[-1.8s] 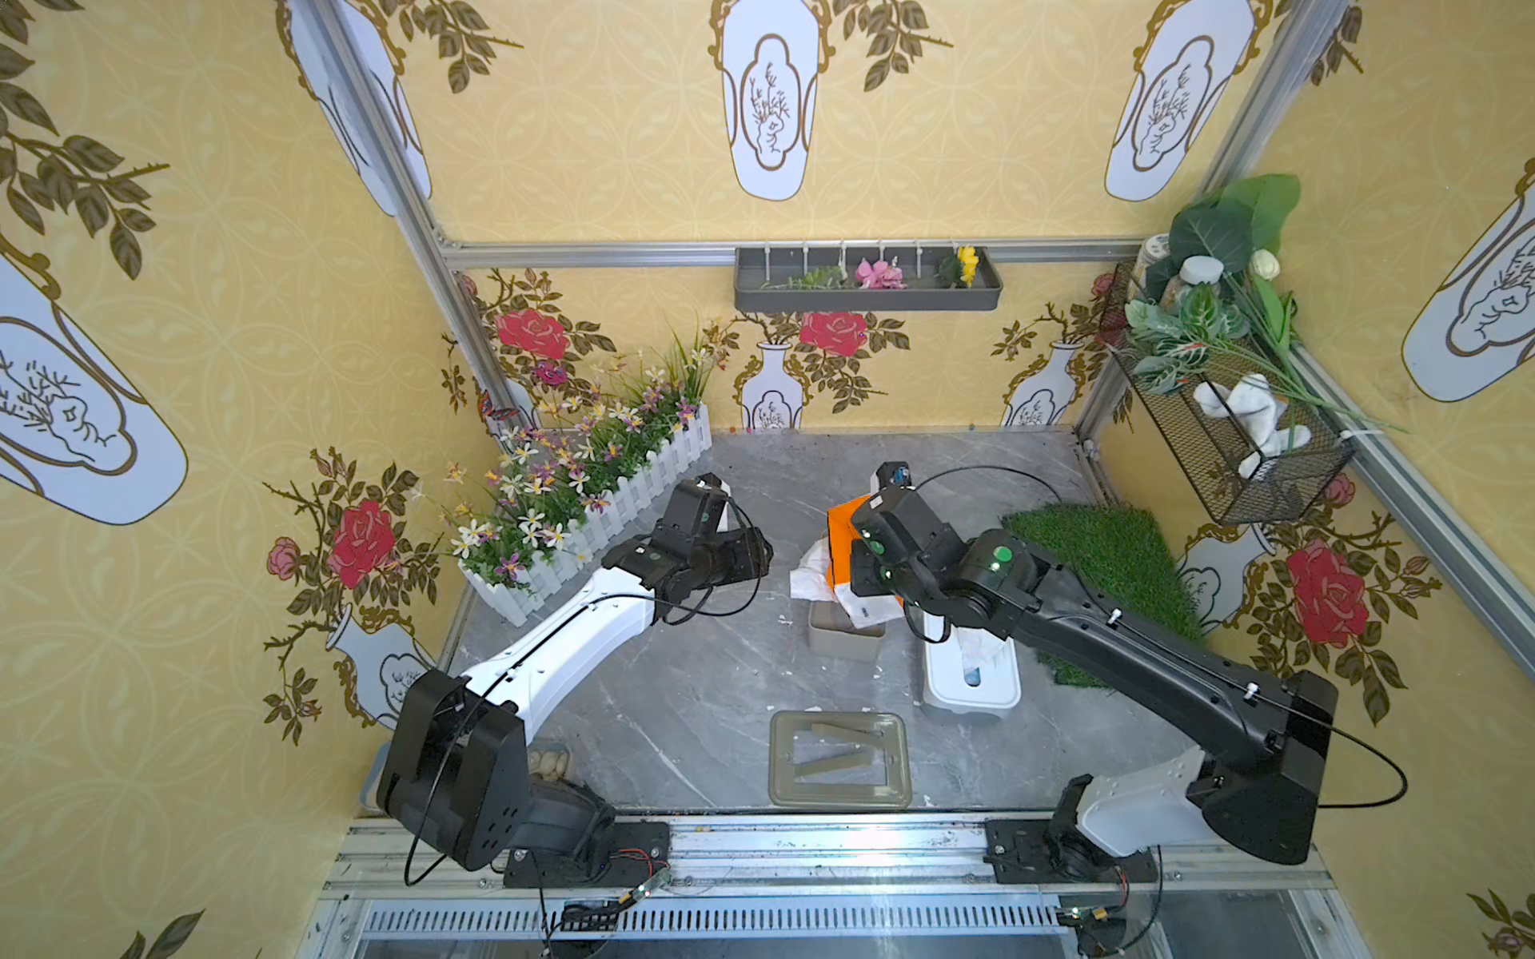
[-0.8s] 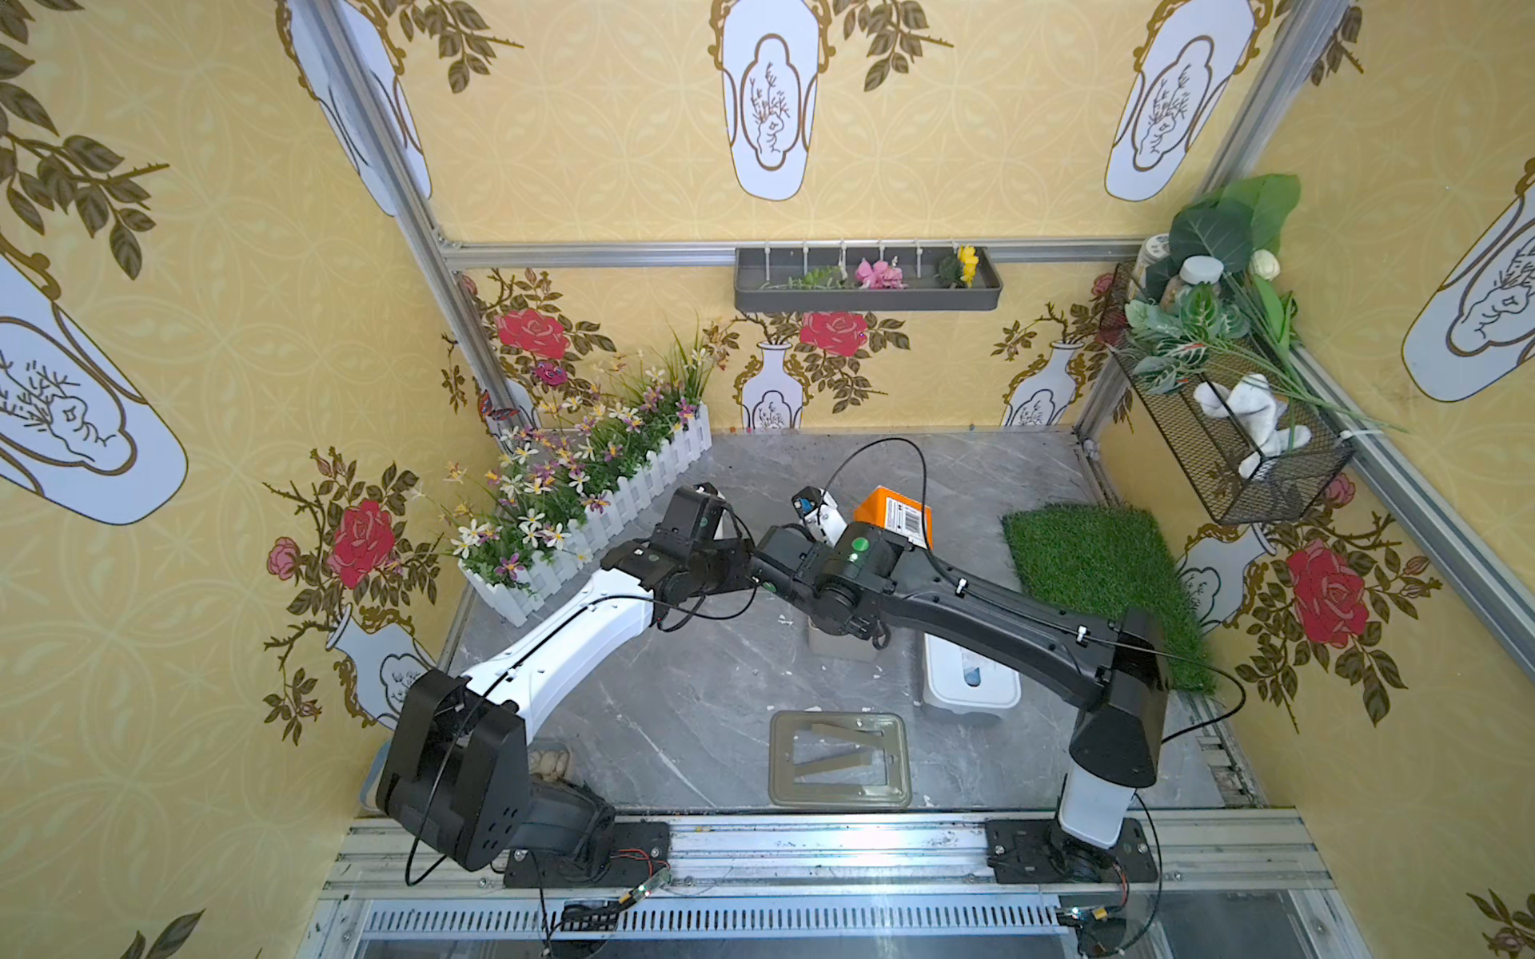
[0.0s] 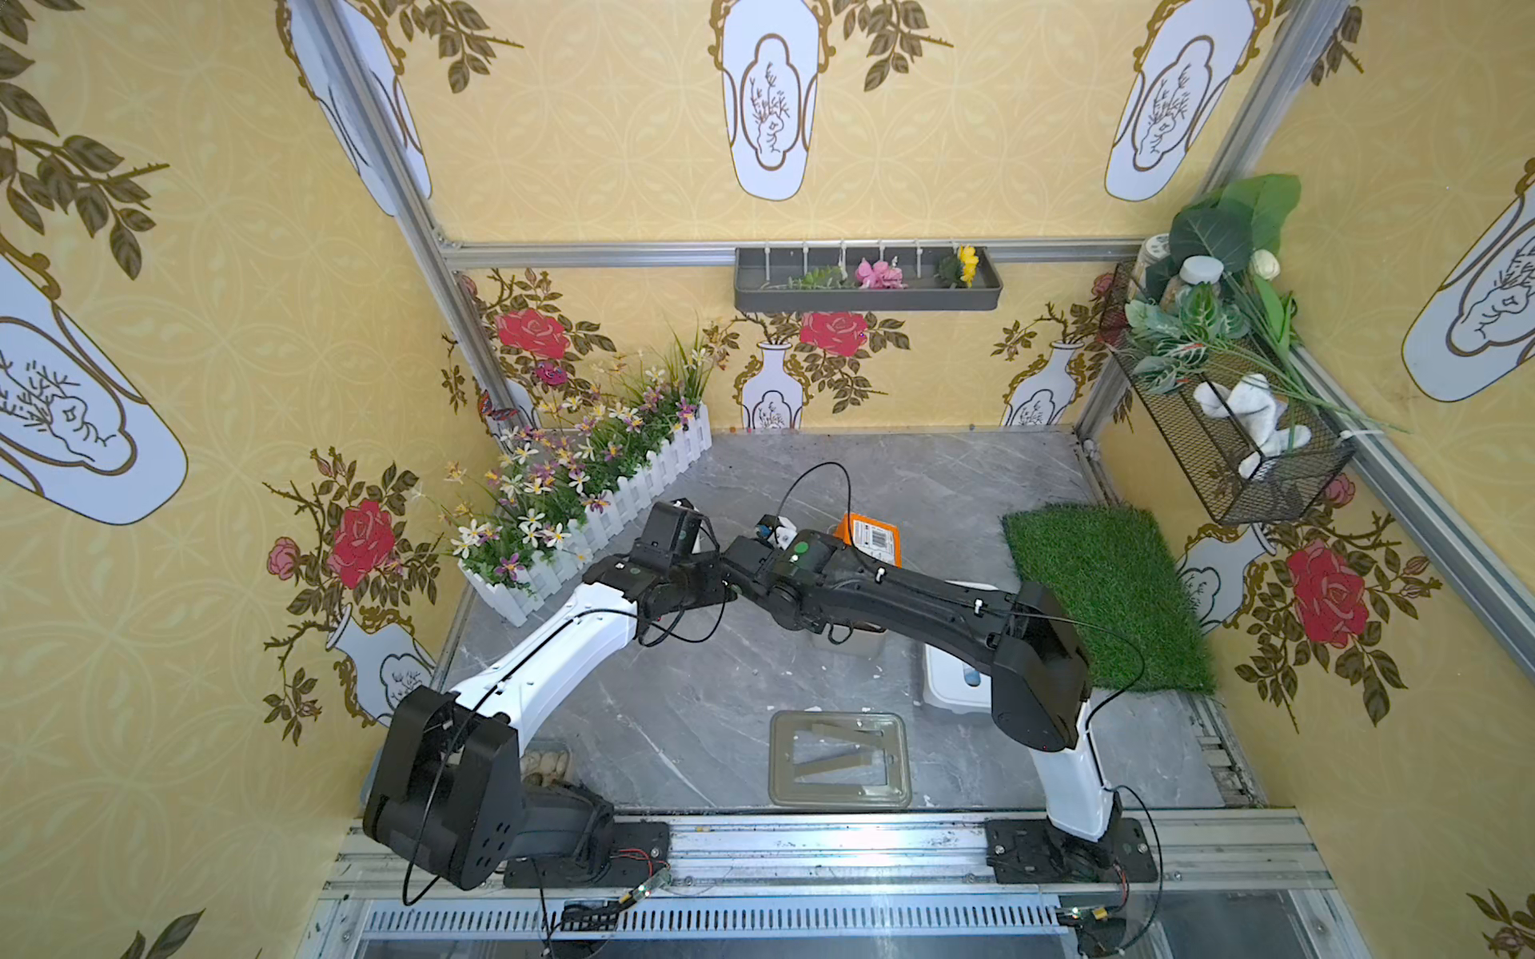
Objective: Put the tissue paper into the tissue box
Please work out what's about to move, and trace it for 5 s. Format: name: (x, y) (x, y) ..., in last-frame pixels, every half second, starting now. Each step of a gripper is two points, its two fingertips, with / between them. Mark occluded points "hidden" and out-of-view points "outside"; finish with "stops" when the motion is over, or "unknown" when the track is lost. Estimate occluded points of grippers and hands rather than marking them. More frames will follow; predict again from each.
translucent grey lid: (839, 758) (839, 758) (839, 758) (838, 758) (834, 761) (829, 764) (849, 712) (856, 599) (907, 487) (921, 477) (932, 473)
left gripper: (741, 583)/(741, 573) (740, 588)/(740, 577) (779, 623)/(781, 610) (847, 722)/(856, 713) (859, 738)/(867, 729) (871, 754)/(878, 745) (859, 698)/(866, 688) (839, 585)/(839, 575) (871, 484)/(871, 477) (885, 472)/(885, 465) (896, 466)/(896, 459)
right gripper: (832, 602)/(842, 580) (835, 617)/(844, 599) (884, 626)/(889, 608) (929, 609)/(929, 570) (943, 621)/(944, 580) (957, 633)/(959, 590) (969, 623)/(971, 583) (964, 619)/(935, 580) (952, 566)/(933, 530) (949, 524)/(947, 499) (946, 498)/(951, 483)

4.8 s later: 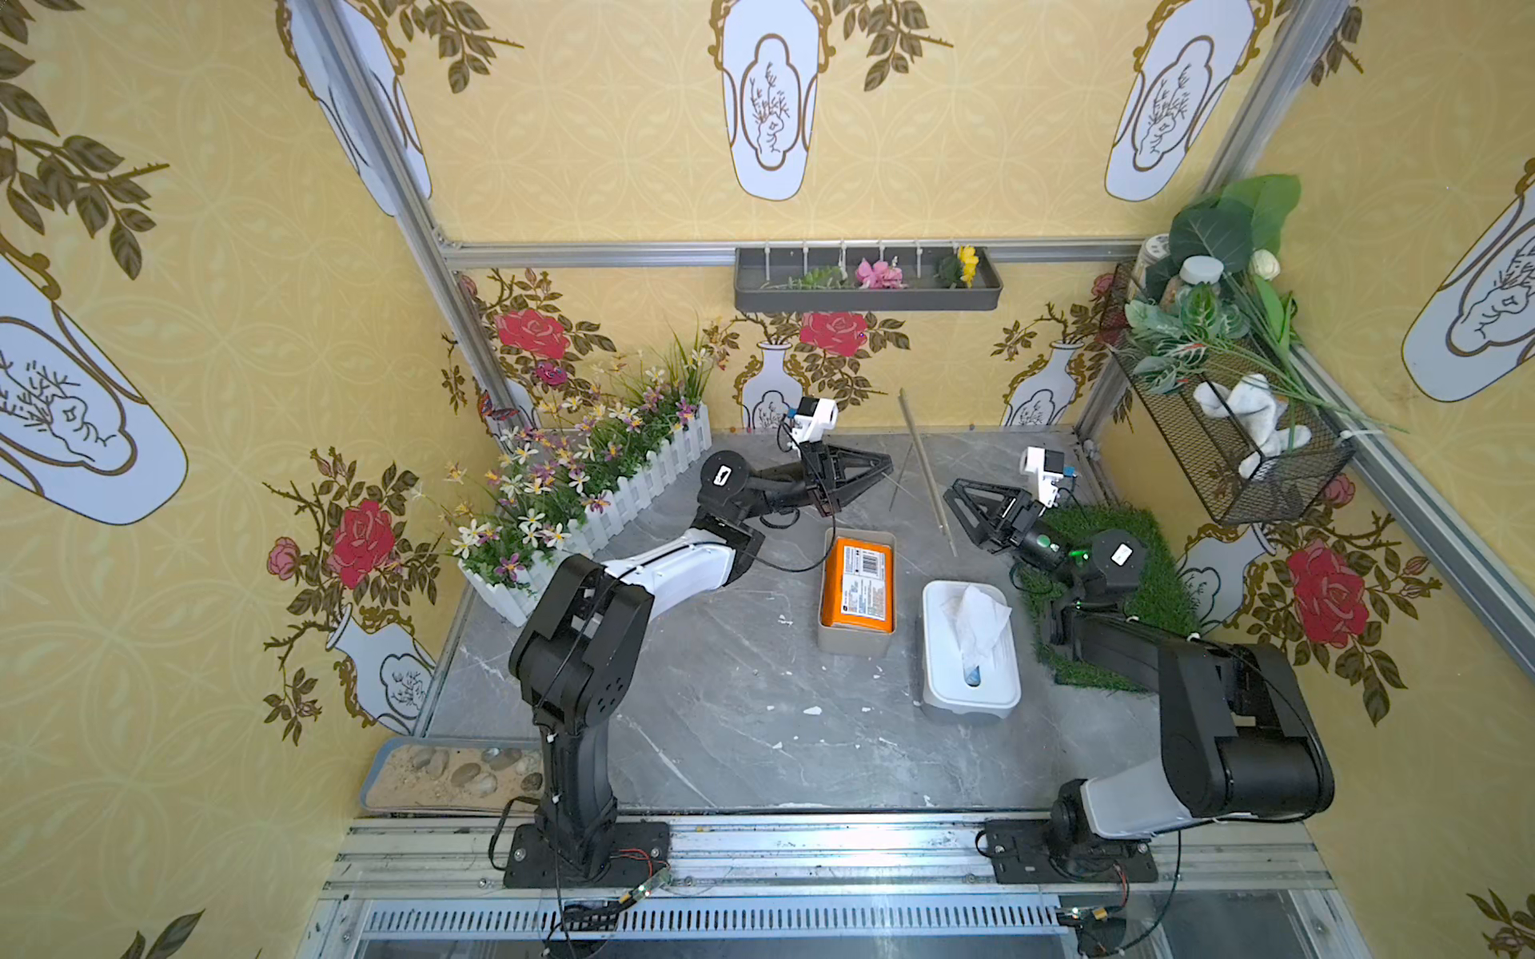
translucent grey lid: (928, 472) (935, 475) (917, 496) (895, 527) (869, 567) (860, 581) stops
left gripper: (892, 465)/(892, 458) (899, 468)/(899, 460) (877, 494)/(875, 467) (849, 510)/(847, 482) (816, 519)/(816, 505) (810, 532)/(810, 524) (816, 552)/(816, 545) (828, 566)/(828, 558) (830, 579)/(830, 572) (833, 584)/(833, 577) (830, 595)/(830, 587)
right gripper: (947, 501)/(955, 482) (945, 494)/(947, 484) (942, 502)/(946, 492) (928, 527)/(932, 517) (905, 567)/(908, 557) (898, 589)/(901, 577) (892, 584)/(893, 570) stops

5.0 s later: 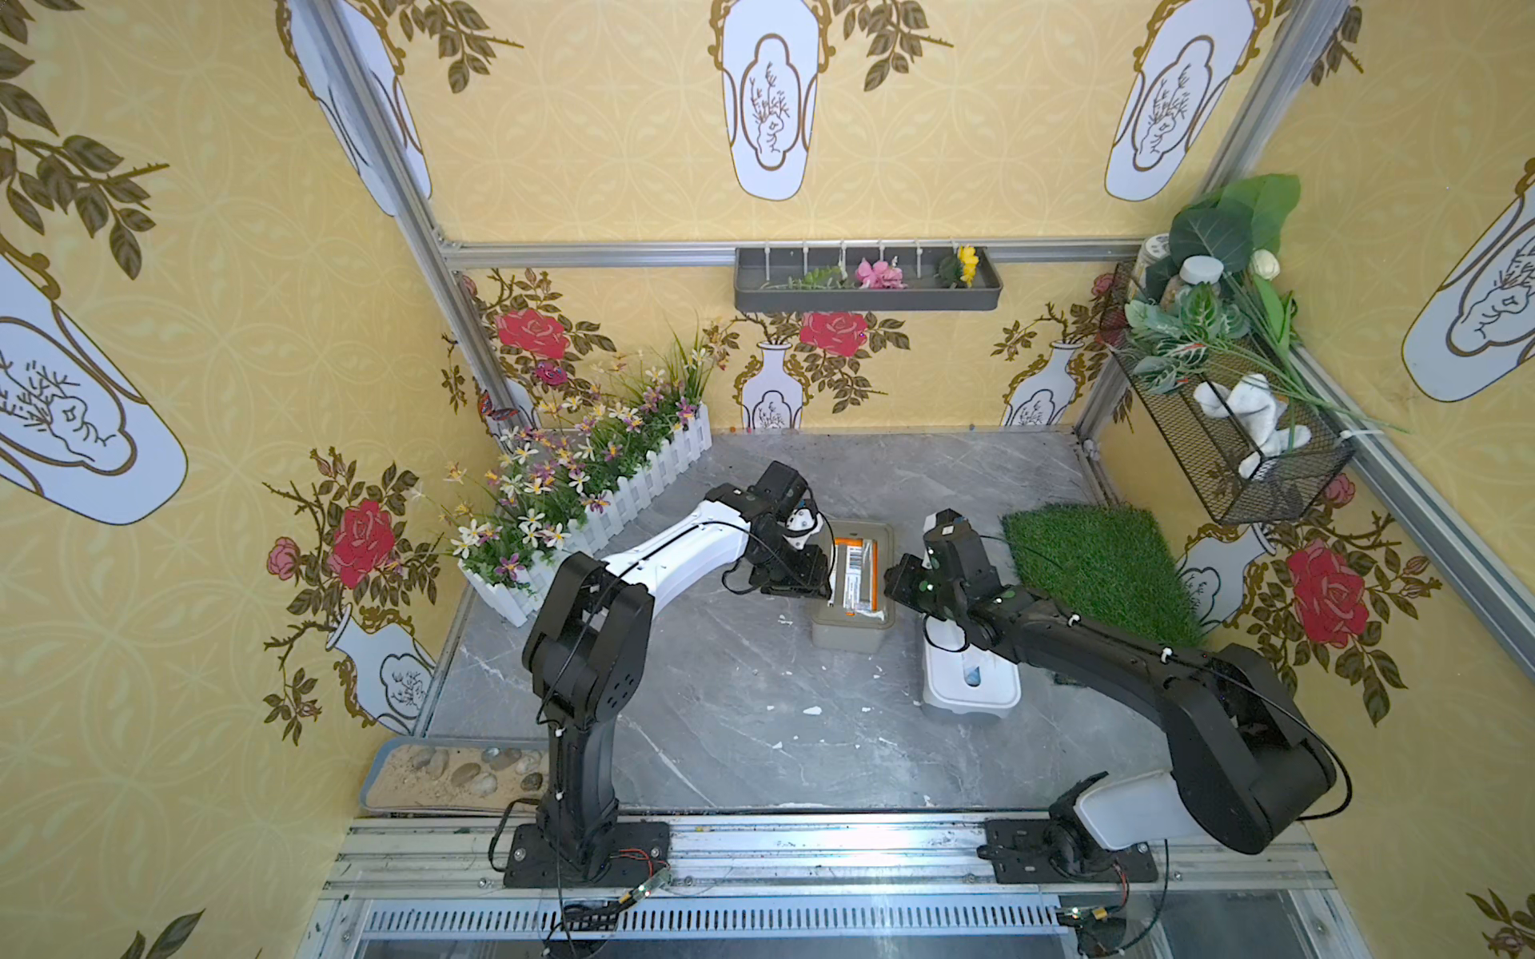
orange tissue pack: (854, 578) (818, 573) (795, 571) (793, 571) (791, 571) (790, 571) (787, 571) (787, 571) (787, 571) (787, 573) (799, 578)
grey tissue box: (854, 587) (818, 583) (795, 580) (793, 580) (791, 580) (790, 580) (787, 580) (787, 580) (787, 581) (787, 582) (799, 586)
translucent grey lid: (854, 573) (818, 568) (795, 568) (793, 568) (791, 568) (790, 568) (787, 568) (787, 568) (787, 569) (787, 570) (799, 576)
left gripper: (830, 595)/(830, 587) (801, 602)/(801, 595) (788, 604)/(788, 597) (795, 578)/(795, 571) (802, 555)/(802, 548) (801, 517)/(799, 510) (810, 509)/(809, 502) (806, 477)/(806, 470) (803, 483)/(802, 476) (801, 507)/(799, 499) (803, 517)/(800, 509)
right gripper: (883, 587)/(885, 573) (847, 571)/(849, 561) (822, 573)/(824, 561) (817, 575)/(819, 563) (813, 578)/(815, 566) (811, 578)/(814, 566) (809, 578)/(811, 566) (808, 578)/(811, 566) (807, 580)/(809, 568) (804, 582)/(807, 572) (821, 576)/(823, 566)

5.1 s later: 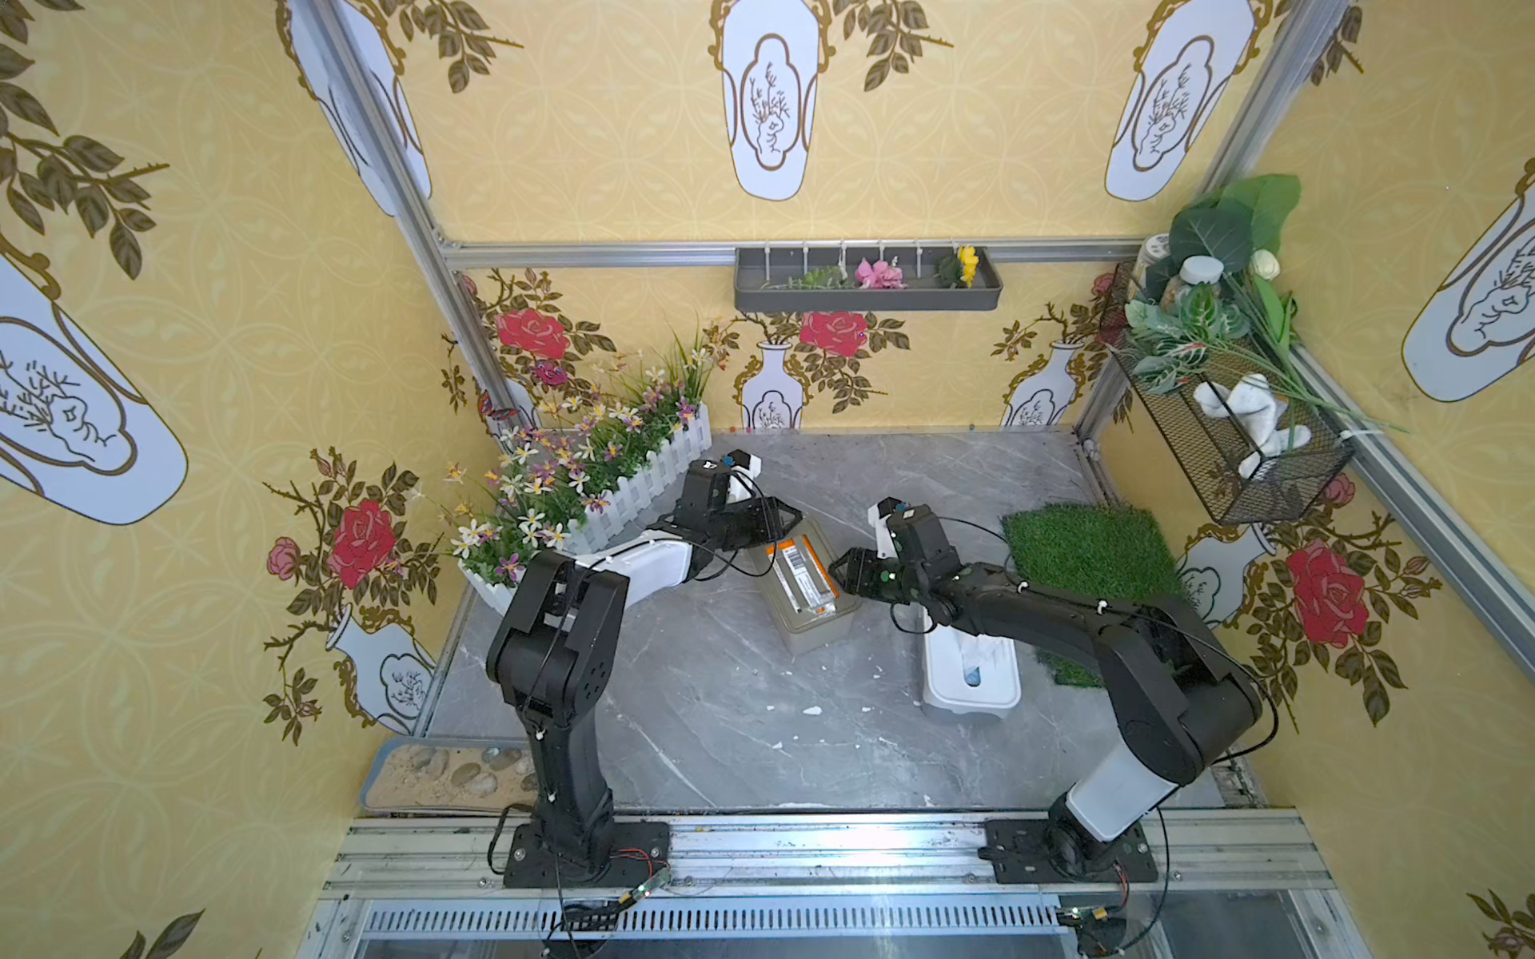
orange tissue pack: (803, 580) (777, 573) (777, 573) (777, 573) (777, 573) (777, 573) (777, 573) (777, 573) hidden hidden (834, 573)
translucent grey lid: (803, 578) (777, 571) (777, 571) (777, 571) (777, 571) (777, 571) (777, 571) (777, 571) (781, 571) (797, 571) (834, 573)
left gripper: (803, 518)/(801, 511) (811, 513)/(811, 506) (808, 523)/(808, 515) (796, 519)/(796, 512) (763, 517)/(763, 509) (741, 535)/(741, 527) (703, 559)/(702, 551) (687, 568)/(685, 561) stops
right gripper: (828, 573)/(830, 563) (796, 599)/(799, 592) (847, 573)/(849, 566) (815, 525)/(817, 518) (780, 512)/(783, 505) (760, 520)/(763, 513) (740, 572)/(737, 556) (726, 599)/(724, 580) (728, 603)/(728, 584) (746, 608)/(746, 590) (794, 635)/(791, 620)

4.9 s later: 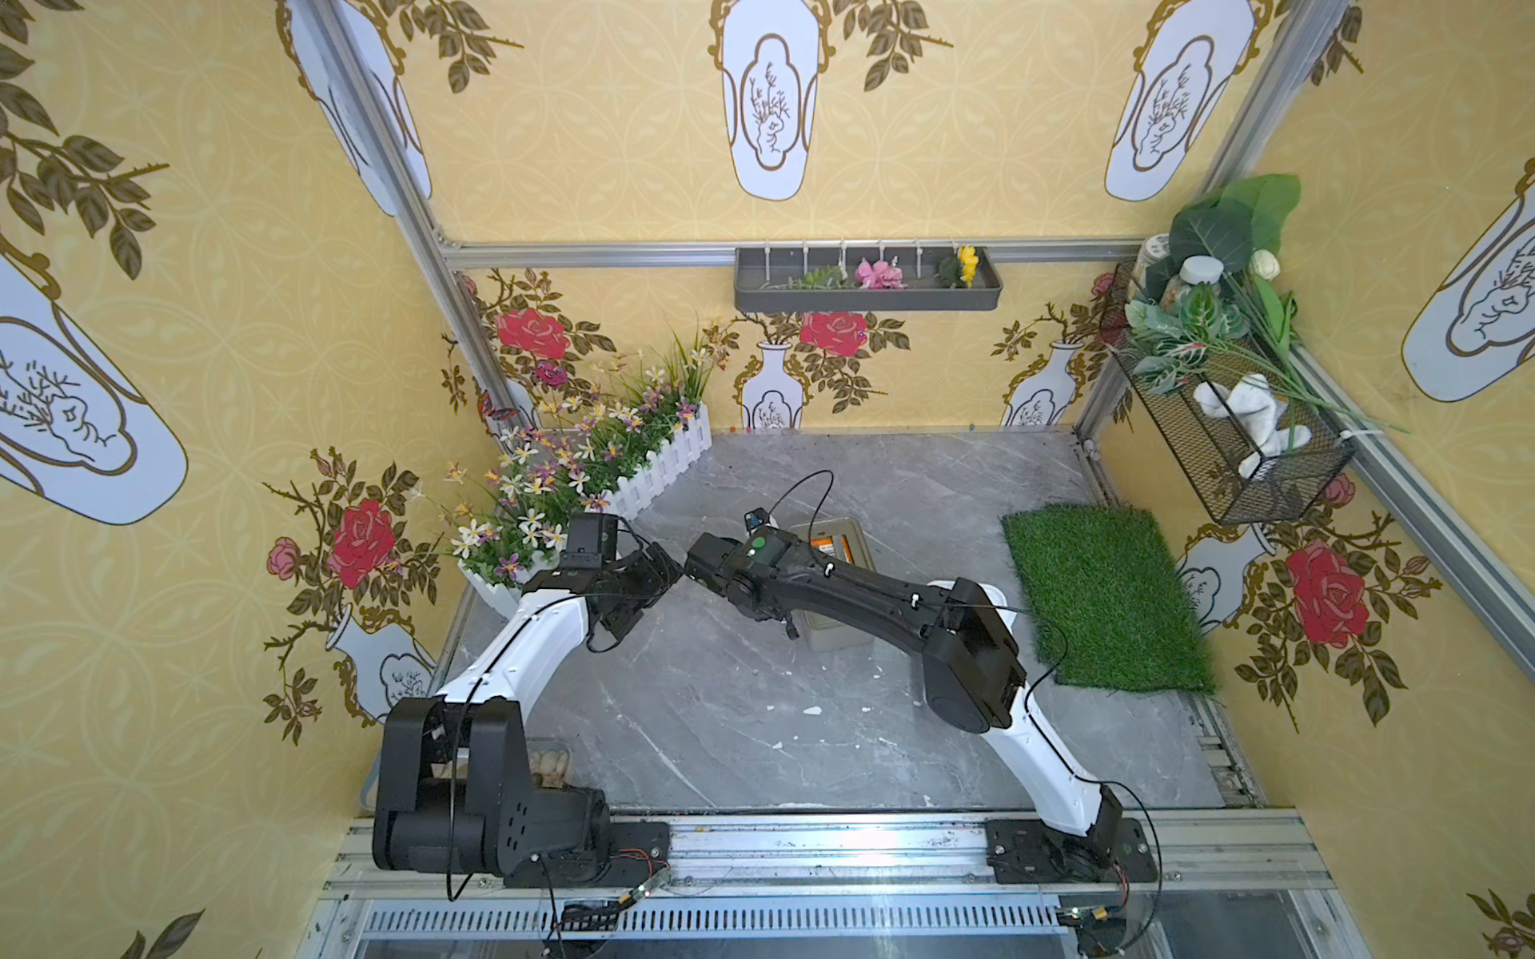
orange tissue pack: (832, 571) (844, 590) (802, 602) hidden hidden (752, 567) (755, 572) stops
grey tissue box: (832, 583) (837, 599) (790, 608) (725, 584) (741, 576) (754, 572) (758, 578) stops
translucent grey lid: (832, 571) (847, 590) (811, 600) (751, 587) hidden hidden hidden hidden hidden hidden hidden
left gripper: (684, 573)/(681, 566) (686, 571)/(684, 563) (680, 564)/(677, 557) (674, 563)/(672, 556) (674, 559)/(672, 552) (683, 555)/(680, 547) (716, 548)/(714, 541) (739, 546)/(737, 539) stops
right gripper: (791, 635)/(789, 621) (808, 631)/(803, 616) (766, 607)/(765, 589) (748, 573)/(746, 564) (776, 580)/(776, 572) (793, 583)/(795, 576) (782, 577)/(783, 568) (773, 573)/(772, 563) stops

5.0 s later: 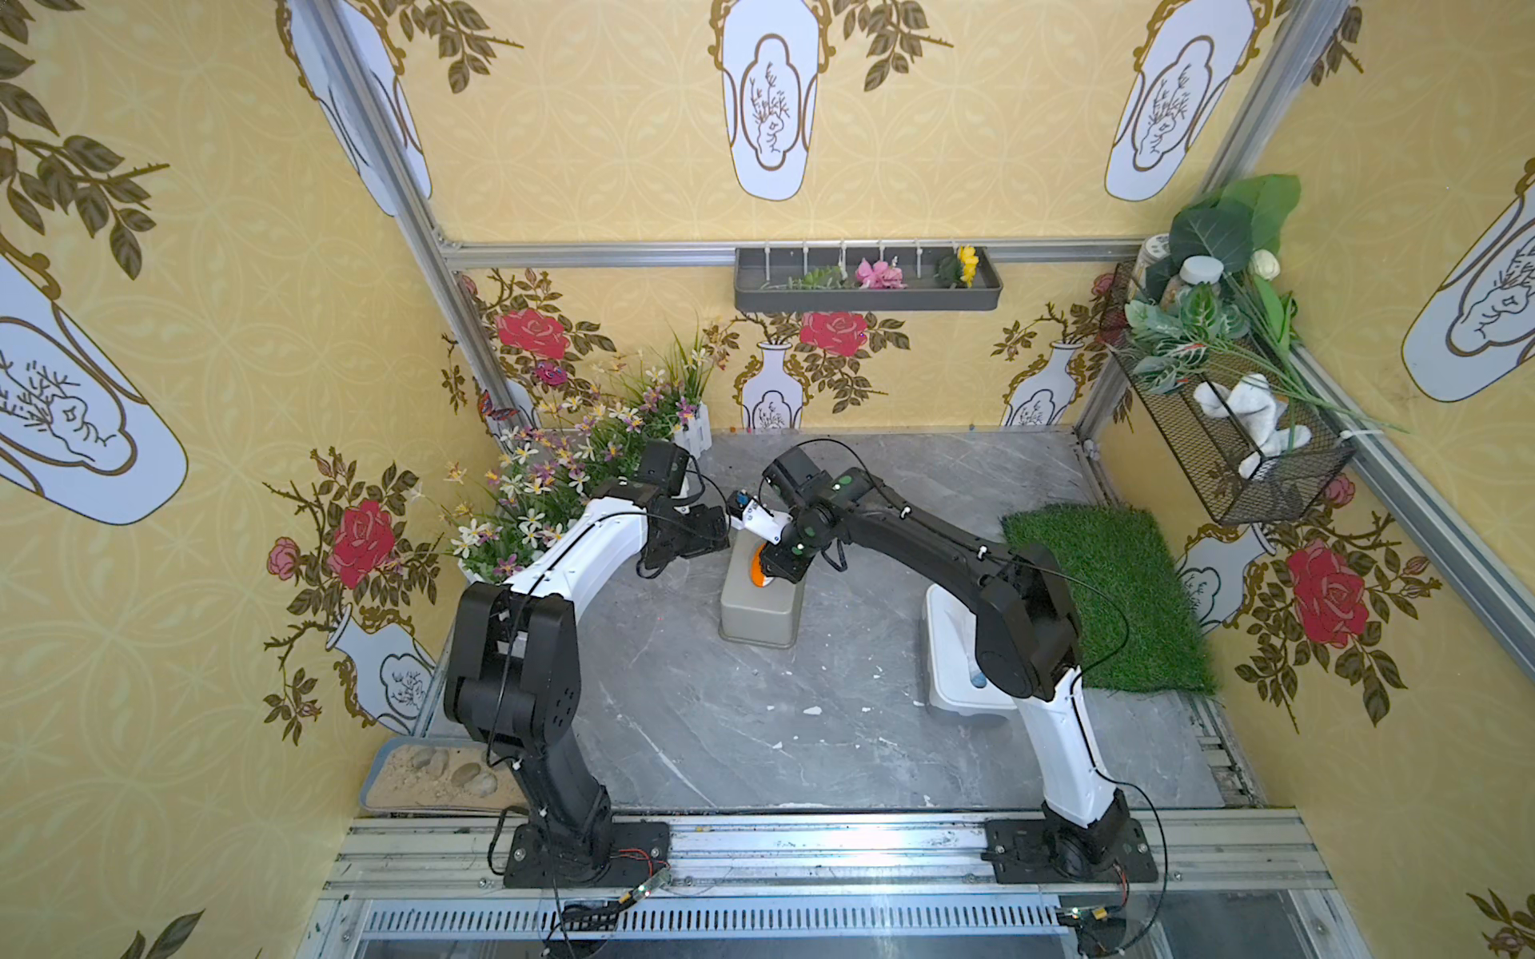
left gripper: (729, 547)/(729, 539) (734, 549)/(732, 542) (740, 561)/(738, 554) (741, 563)/(741, 556) (741, 561)/(739, 554) (751, 568)/(751, 561) (758, 575)/(758, 568) (748, 582)/(748, 573) (756, 612)/(756, 603) (764, 635)/(765, 626) (761, 641)/(765, 631)

